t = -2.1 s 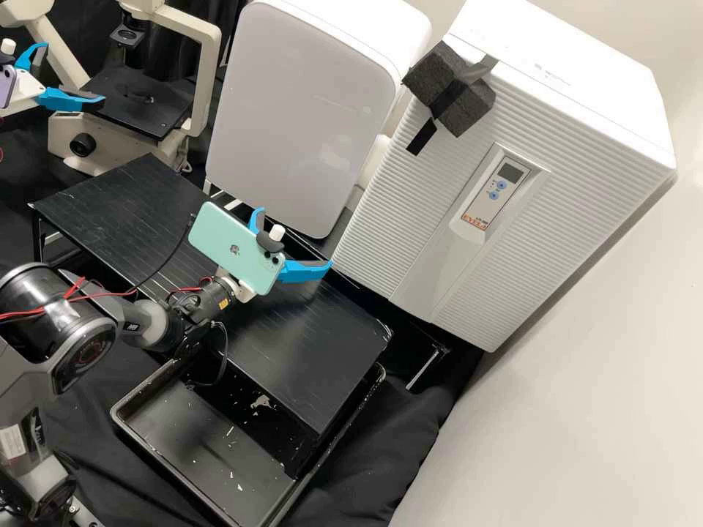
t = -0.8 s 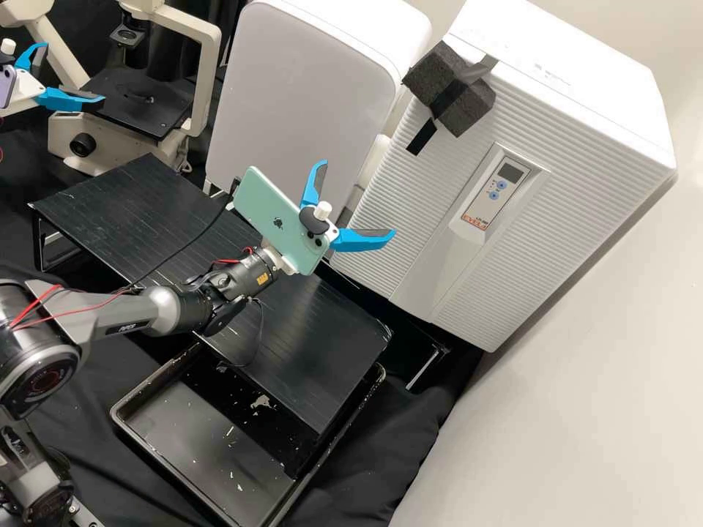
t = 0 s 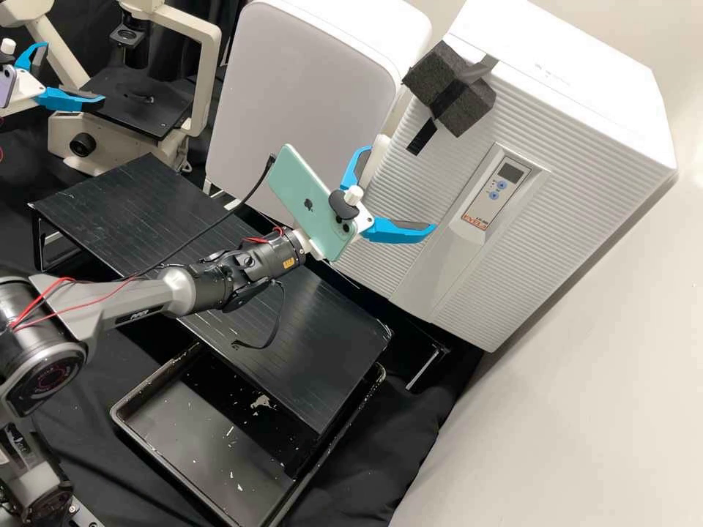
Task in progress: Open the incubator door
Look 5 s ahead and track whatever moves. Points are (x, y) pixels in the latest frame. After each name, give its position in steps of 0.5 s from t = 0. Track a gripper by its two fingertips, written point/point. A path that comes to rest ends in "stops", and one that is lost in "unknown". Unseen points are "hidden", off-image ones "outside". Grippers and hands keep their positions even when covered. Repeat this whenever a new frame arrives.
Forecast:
robot's right gripper: (417, 204)/(388, 166) (417, 208)/(388, 172) (418, 207)/(389, 172) (415, 204)/(385, 169) (410, 203)/(381, 168) (398, 212)/(370, 176) (403, 229)/(337, 149) (412, 214)/(348, 135) (394, 216)/(344, 138) (394, 213)/(346, 138) (401, 202)/(381, 167)

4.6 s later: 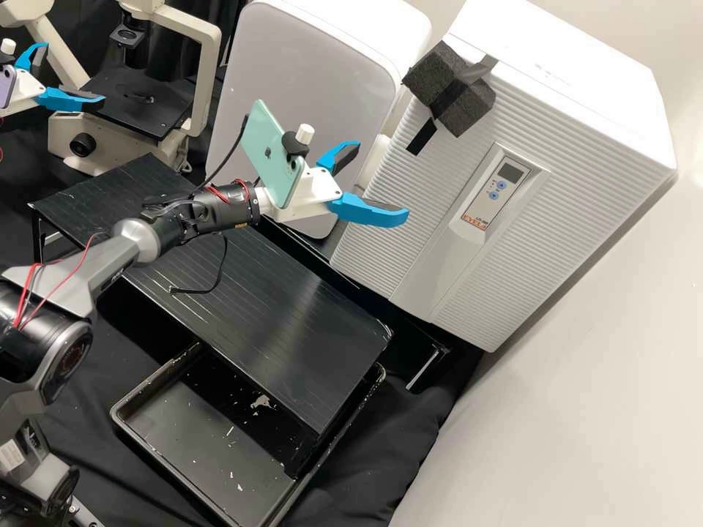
robot's right gripper: (399, 217)/(353, 142) (402, 203)/(382, 168) (402, 203)/(382, 168) (399, 200)/(378, 165) (396, 199)/(374, 165) (393, 196)/(371, 163) (390, 194)/(367, 161) (391, 220)/(373, 182) (386, 230)/(341, 144) (390, 196)/(339, 120) (392, 193)/(372, 161)

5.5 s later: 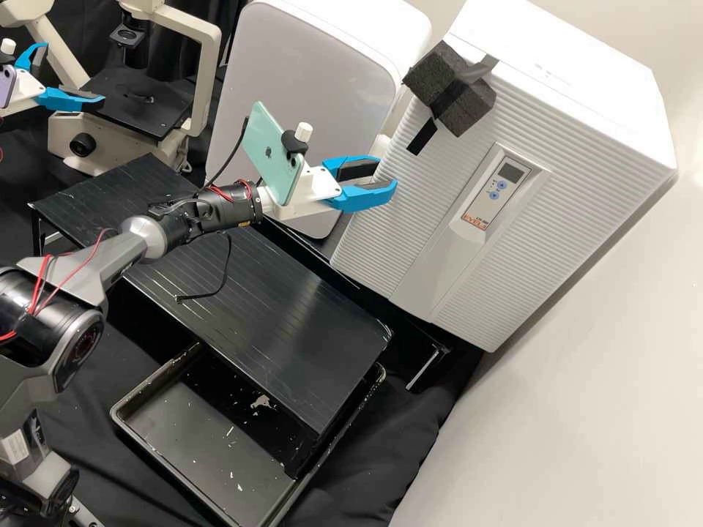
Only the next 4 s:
white ribbed incubator door: (488, 204) (488, 204) (488, 205) (488, 207) (487, 211) (488, 223) (494, 251) (518, 285) (526, 295)
robot's right gripper: (394, 192)/(372, 160) (394, 192)/(372, 160) (397, 193)/(374, 162) (396, 198)/(373, 166) (395, 202)/(372, 169) (382, 231)/(364, 191) (361, 264)/(347, 216) (338, 237)/(308, 180) (307, 230)/(239, 146)

